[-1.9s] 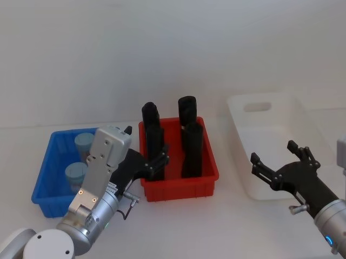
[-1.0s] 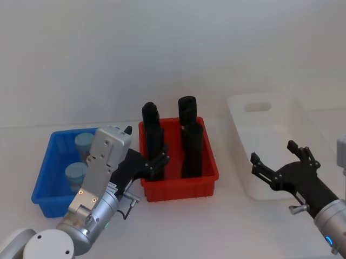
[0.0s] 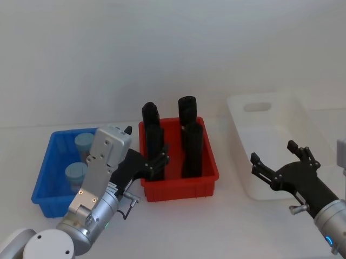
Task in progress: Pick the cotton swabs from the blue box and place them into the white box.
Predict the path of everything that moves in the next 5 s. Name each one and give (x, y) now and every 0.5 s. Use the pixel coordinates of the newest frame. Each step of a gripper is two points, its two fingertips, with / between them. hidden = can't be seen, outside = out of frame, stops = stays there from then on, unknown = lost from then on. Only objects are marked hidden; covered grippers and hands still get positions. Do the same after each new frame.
cotton swab jar with blue lid: (78, 178) (78, 178) hidden hidden (78, 178) (78, 178) (78, 178) (78, 178) (78, 175) (82, 161) (95, 145)
robot's left gripper: (129, 131)/(164, 147) (126, 131)/(161, 146) (110, 132)/(144, 145) (89, 137)/(122, 147) (72, 145)/(105, 152) (62, 155)/(94, 160) (59, 161)/(90, 165) (63, 164)/(89, 167) (65, 164)/(86, 167) (68, 143)/(89, 147) (82, 125)/(103, 132)

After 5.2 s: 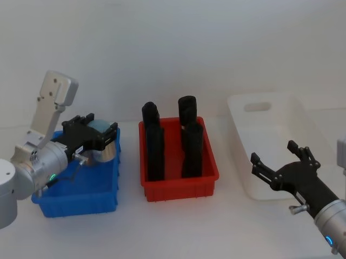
cotton swab jar with blue lid: (102, 141) (131, 138) (151, 138) (157, 139) (159, 139) stops
robot's left gripper: (91, 120)/(112, 128) (125, 115)/(144, 127) (148, 113)/(166, 127) (155, 114)/(172, 128) (157, 113)/(174, 128) (157, 113)/(175, 128) (157, 113)/(175, 128) (157, 113)/(175, 128) (157, 113)/(175, 128) (157, 113)/(175, 128) (153, 110)/(179, 132)
robot's right gripper: (253, 156)/(288, 144) (253, 156)/(288, 144) (253, 156)/(288, 144) (242, 160)/(276, 144) (215, 169)/(245, 145) (181, 177)/(206, 147) (161, 171)/(184, 141) (152, 162)/(176, 134) (148, 153)/(169, 130) (147, 147)/(163, 132) (148, 146)/(164, 131)

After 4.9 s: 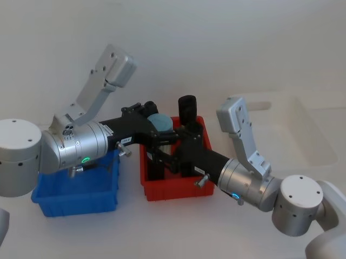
cotton swab jar with blue lid: (159, 137) (165, 137) (204, 132) (243, 127) (277, 124) (279, 127) (278, 169) (280, 170) (281, 171) stops
robot's left gripper: (154, 111)/(178, 131) (152, 110)/(179, 132) (152, 110)/(179, 132) (152, 110)/(179, 132) (152, 110)/(179, 132) (152, 110)/(179, 132) (152, 110)/(179, 132) (152, 110)/(179, 132) (152, 110)/(179, 132) (152, 110)/(179, 133) (148, 115)/(177, 137)
robot's right gripper: (148, 146)/(163, 131) (154, 144)/(170, 130) (185, 136)/(202, 124) (232, 128)/(251, 119) (264, 130)/(284, 124) (267, 133)/(287, 128) (263, 136)/(287, 129) (259, 135)/(289, 127) (262, 127)/(293, 118) (263, 126)/(294, 116) (260, 136)/(293, 125)

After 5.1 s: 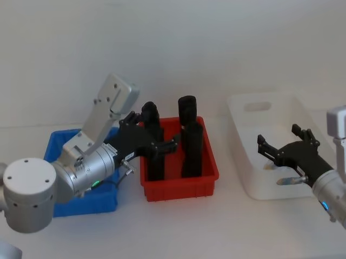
robot's left gripper: (147, 116)/(176, 138) (140, 122)/(172, 142) (131, 130)/(166, 147) stops
robot's right gripper: (260, 138)/(292, 127) (256, 150)/(290, 138) (253, 157)/(288, 144) (253, 156)/(288, 144) (250, 153)/(284, 141) (235, 146)/(266, 132) (211, 143)/(239, 127) (197, 144)/(222, 127) (186, 145)/(209, 128) (180, 142)/(200, 127) (181, 139)/(192, 130)

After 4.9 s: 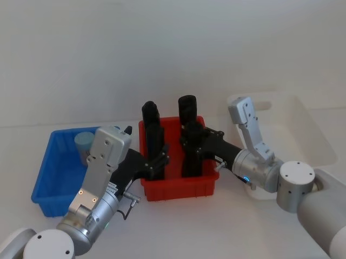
cotton swab jar with blue lid: hidden hidden hidden (282, 172) (282, 172) (283, 171) (288, 167) (292, 164) (295, 161) stops
black garbage bag roll: (192, 151) (191, 144) (197, 125) (221, 107) (252, 105) (275, 119) (269, 134) (264, 149) (261, 159) stops
robot's right gripper: (180, 139)/(193, 130) (181, 130)/(190, 123) (189, 108)/(198, 102) (211, 89)/(221, 84) (248, 84)/(259, 80) (272, 99)/(285, 96) (272, 109)/(296, 104) (269, 114)/(303, 107) stops

